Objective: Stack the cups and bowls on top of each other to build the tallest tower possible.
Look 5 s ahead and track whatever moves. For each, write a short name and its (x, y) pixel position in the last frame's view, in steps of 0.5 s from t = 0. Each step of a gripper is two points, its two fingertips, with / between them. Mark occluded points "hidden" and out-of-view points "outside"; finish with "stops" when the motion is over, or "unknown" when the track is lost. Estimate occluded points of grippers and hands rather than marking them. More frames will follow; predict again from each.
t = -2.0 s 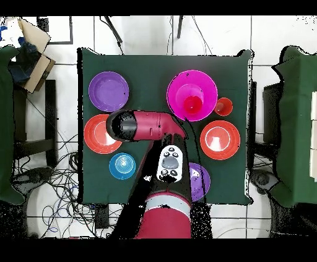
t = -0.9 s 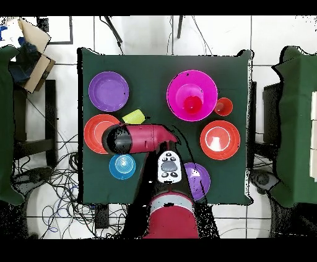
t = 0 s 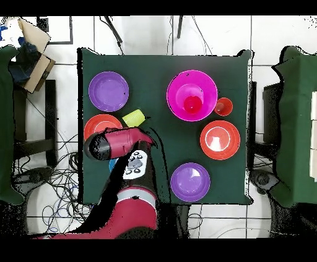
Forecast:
lime green cup: (134, 118) (133, 117) (135, 116) (135, 116) (135, 114) (134, 110) (136, 110) (138, 115) (138, 115) hidden hidden
orange bowl: (104, 134) (106, 133) (110, 132) (111, 132) (111, 132) (111, 132) (111, 132) hidden hidden (111, 132) (111, 132)
gripper: (120, 131)/(129, 133) (125, 125)/(134, 127) (130, 122)/(138, 125) (129, 121)/(137, 124) (125, 120)/(133, 123) (124, 112)/(133, 115) (130, 106)/(138, 109) (140, 100)/(148, 104) (146, 97)/(154, 101) (143, 90)/(151, 95) (147, 86)/(156, 91)

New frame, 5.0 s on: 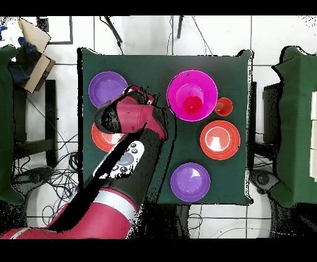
gripper: (148, 86)/(156, 91) (164, 90)/(173, 96) (169, 102)/(176, 109) (154, 101)/(162, 109) (145, 99)/(153, 106) (142, 98)/(151, 105) (145, 98)/(154, 105) (150, 97)/(158, 105) (150, 97)/(158, 104) (150, 96)/(158, 102) (139, 94)/(148, 100)

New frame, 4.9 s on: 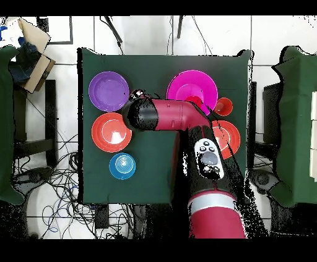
gripper: (144, 94)/(153, 100) (130, 94)/(139, 99) (128, 99)/(137, 103) (137, 107)/(146, 110) (139, 108)/(147, 110) (137, 107)/(146, 110) (131, 108)/(140, 111) (126, 112)/(135, 115) (129, 116)/(137, 119) (134, 119)/(142, 122) (139, 120)/(146, 123)

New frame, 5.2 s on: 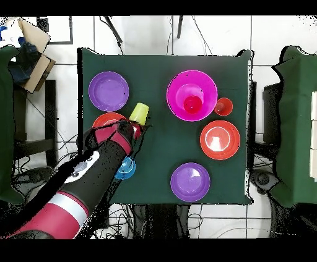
lime green cup: (140, 114) (140, 109) (140, 105) (139, 103) (139, 102) (140, 101) (143, 101) (145, 101) (146, 104) (148, 102) (148, 102)
gripper: (142, 120)/(149, 123) (140, 113)/(148, 116) (137, 105)/(146, 108) (134, 102)/(142, 105) (131, 101)/(139, 103) (130, 99)/(138, 102) (137, 96)/(145, 99) (141, 98)/(148, 101) (143, 102)/(150, 107) (148, 100)/(154, 105) (149, 101)/(153, 103)

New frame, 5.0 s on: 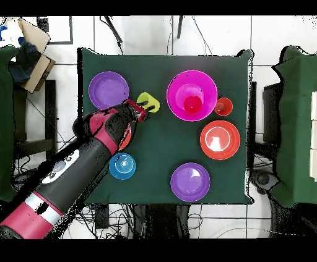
lime green cup: (148, 102) (148, 102) (147, 101) (145, 99) (146, 97) stops
gripper: (149, 101)/(153, 104) (148, 99)/(148, 99) (146, 98)/(146, 98) (142, 97)/(149, 103) (139, 101)/(146, 107) (143, 101)/(150, 106) (144, 85)/(152, 91) (139, 77)/(146, 83) (135, 82)/(142, 88) (141, 92)/(148, 97) (143, 90)/(149, 95)

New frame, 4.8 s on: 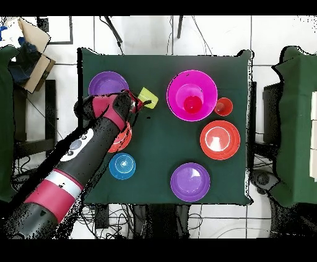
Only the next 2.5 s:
lime green cup: (148, 98) (148, 97) (144, 91) (137, 91) (140, 88) (144, 86)
gripper: (143, 93)/(150, 98) (143, 90)/(149, 95) (148, 89)/(148, 89) (144, 91)/(144, 91) (139, 93)/(139, 93) (172, 92)/(172, 92)

